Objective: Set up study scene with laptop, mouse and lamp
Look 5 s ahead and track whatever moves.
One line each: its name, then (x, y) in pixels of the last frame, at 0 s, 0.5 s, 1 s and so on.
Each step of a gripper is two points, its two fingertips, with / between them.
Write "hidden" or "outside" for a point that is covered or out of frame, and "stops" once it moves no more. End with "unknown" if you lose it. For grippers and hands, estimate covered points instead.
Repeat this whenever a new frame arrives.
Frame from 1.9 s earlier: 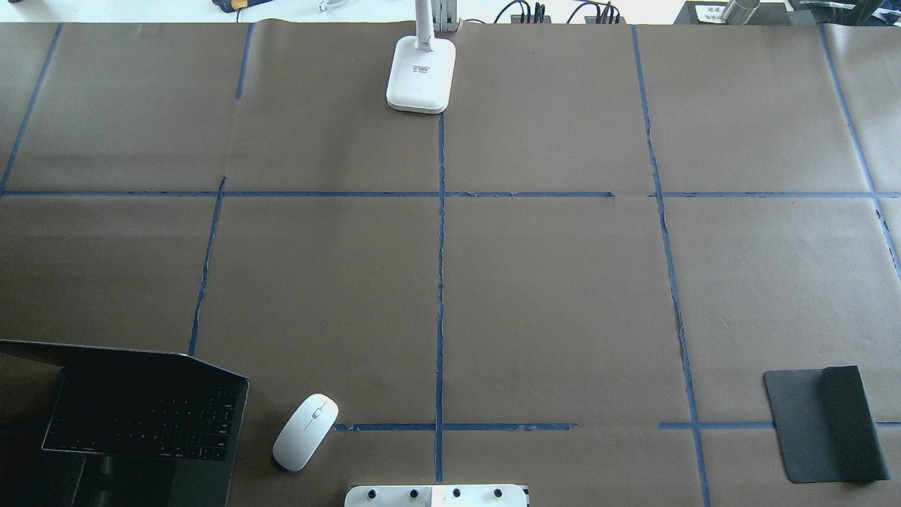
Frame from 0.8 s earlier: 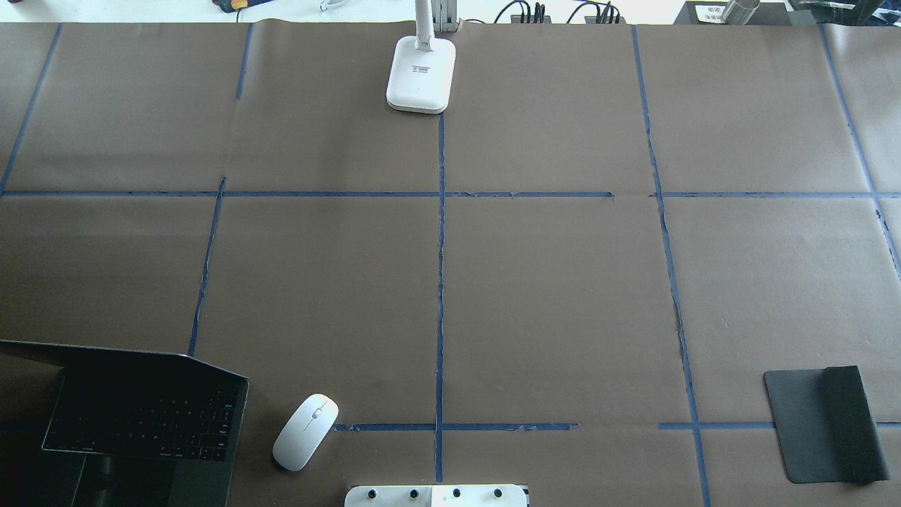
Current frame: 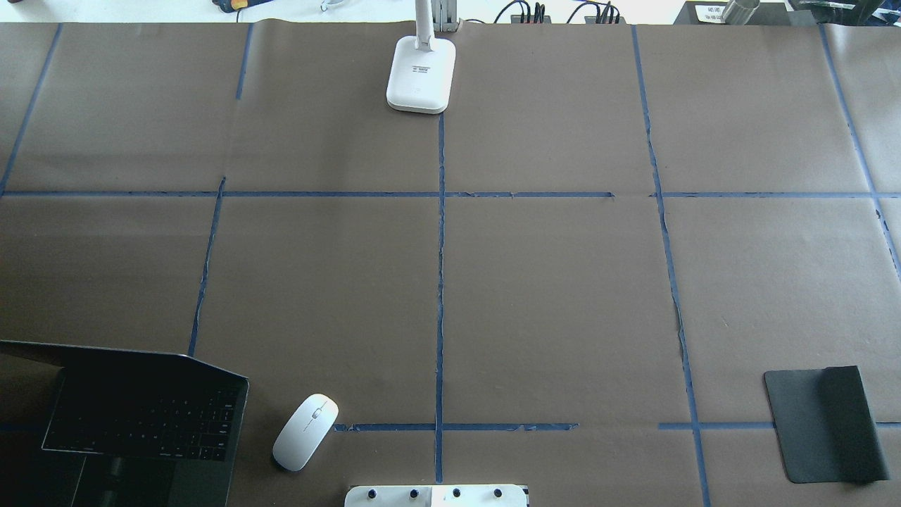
grey open laptop: (124, 431) (124, 431) (124, 431) (124, 431) (124, 431) (124, 431) (124, 431) (124, 431) (122, 431) (115, 433) (126, 381)
robot's left gripper: outside outside outside outside outside/(47, 285) (23, 357)/(73, 292) (30, 360)/(79, 296) (45, 379)/(94, 317) (51, 386)/(92, 332) (65, 359)/(71, 349) (36, 305)/(38, 300)

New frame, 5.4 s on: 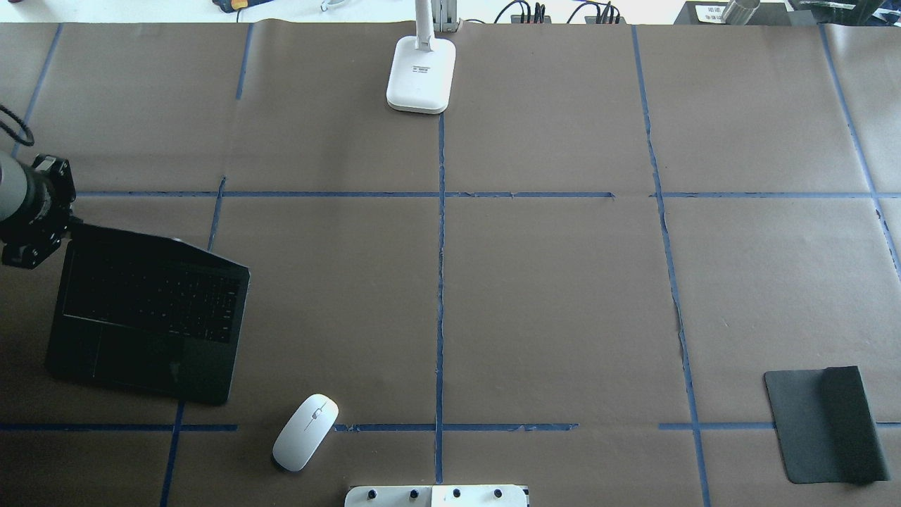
grey open laptop: (144, 310) (201, 237) (270, 228) (355, 220) (391, 206) (404, 209) (413, 212) stops
robot's left gripper: (67, 232)/(69, 227) (147, 159)/(147, 156) (235, 142)/(236, 138) (333, 142)/(333, 139) (376, 134)/(376, 131) (389, 141)/(389, 138) (400, 146)/(400, 143) (401, 146)/(401, 142) (390, 164)/(394, 125) (287, 187)/(320, 129) (194, 211)/(253, 165)

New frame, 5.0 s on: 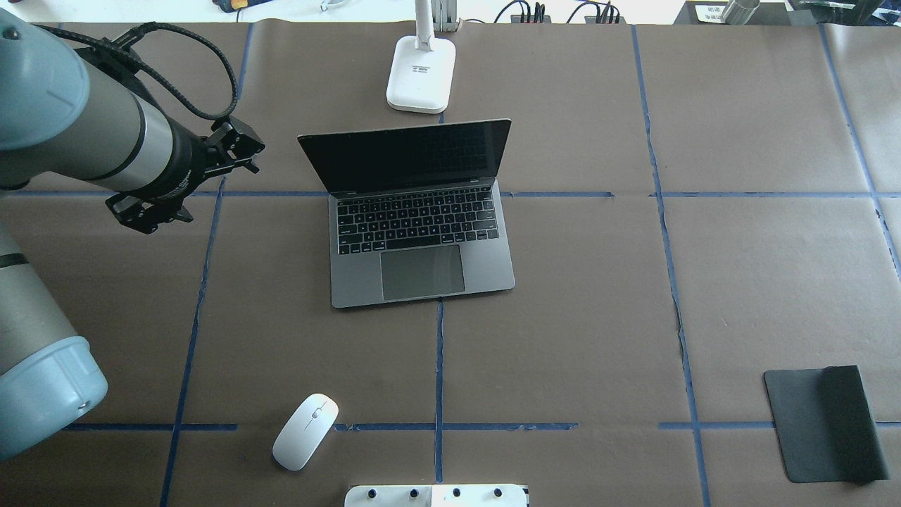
black mouse pad: (825, 425) (825, 425) (825, 425) (825, 425) (825, 425) (825, 425) (829, 427) (835, 430) (841, 433) (805, 409) (736, 366)
robot's left gripper: (188, 214)/(248, 169) (162, 237)/(230, 200) (178, 260)/(246, 225) (194, 277)/(261, 241) (201, 285)/(268, 251) (203, 289)/(270, 254) stops
robot's right gripper: outside outside (870, 290)/outside (828, 353)/(882, 362) (833, 385)/(885, 390) (834, 408)/(886, 412) (840, 422)/(893, 425) (853, 426)/(875, 427) (877, 437)/(878, 437) (853, 420)/(854, 420) (766, 367)/(767, 367)

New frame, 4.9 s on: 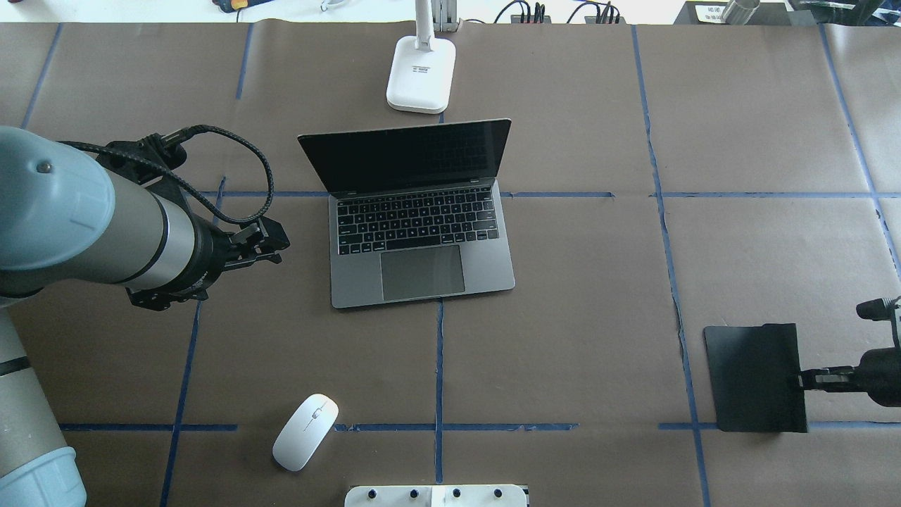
black mouse pad: (756, 377) (670, 328) (583, 280) (563, 258) (550, 243) stops
robot's left gripper: (206, 289)/(273, 256) (207, 286)/(274, 252) (207, 283)/(274, 250) (209, 281)/(276, 248) (210, 281)/(277, 247) (211, 280)/(277, 246) (216, 304)/(284, 275) (222, 364)/(290, 351) (255, 405)/(317, 400) (273, 416)/(330, 420) (273, 422)/(329, 429)
robot's right gripper: (786, 380)/(787, 380) (694, 327)/(695, 327) (612, 282)/(612, 282) (586, 252)/(587, 252) (577, 240)/(578, 240) (571, 230)/(599, 229) (592, 203)/(641, 205) (650, 176)/(706, 176) (754, 168)/(812, 158) (798, 162)/(857, 150) (804, 165)/(863, 153)

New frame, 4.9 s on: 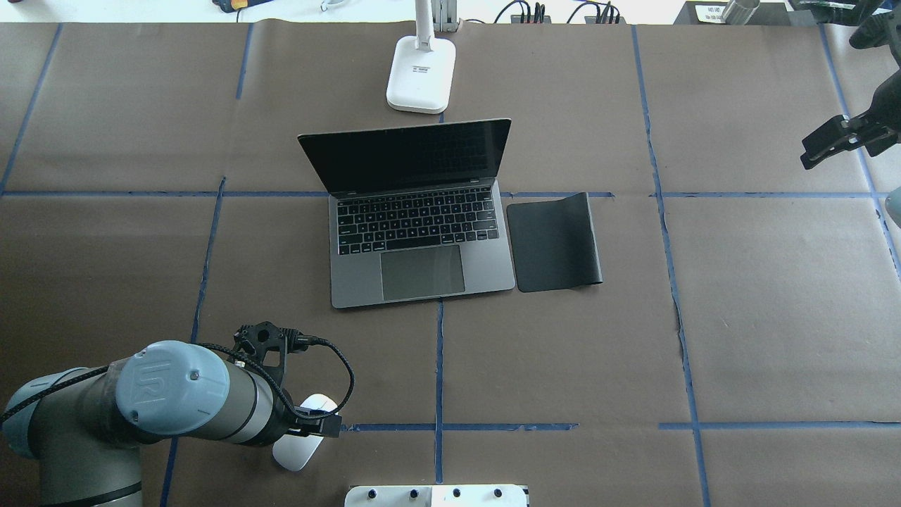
white computer mouse: (306, 432) (306, 432) (306, 432) (307, 433) (312, 434) (314, 430) (334, 378) (432, 320) (522, 270) (561, 246) (554, 242)
robot's left gripper: (272, 421)/(329, 428) (274, 426)/(329, 432) (281, 429)/(335, 436) (284, 429)/(338, 436) (296, 431)/(333, 436) (297, 426)/(335, 431) (314, 378)/(354, 380) (414, 323)/(454, 323) (507, 268)/(546, 265) (544, 244)/(581, 240) (534, 242)/(569, 238)
robot's right gripper: (803, 164)/(863, 152) (804, 165)/(864, 153) (805, 165)/(864, 153) (805, 164)/(865, 152) (805, 163)/(864, 152) (804, 163)/(864, 151) (808, 163)/(868, 151) (842, 167)/(900, 150) (887, 179)/outside stops

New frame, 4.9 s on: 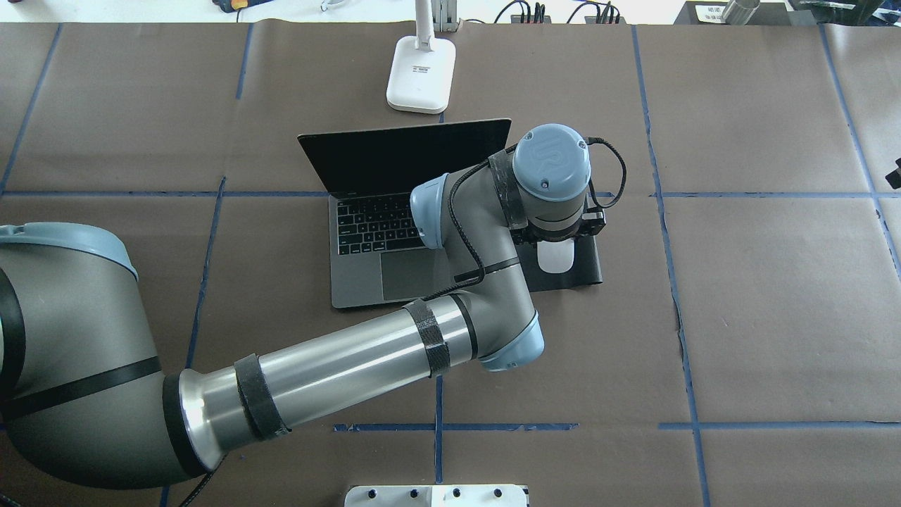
robot's left gripper: (536, 242)/(572, 237) (531, 244)/(566, 239) (527, 243)/(572, 234) (517, 218)/(569, 205) (429, 209)/(482, 194) (279, 225)/(337, 221) (102, 221)/(163, 223) outside outside outside outside
robot's right gripper: (889, 183)/outside (892, 180)/outside (892, 179)/outside outside outside outside outside outside stops

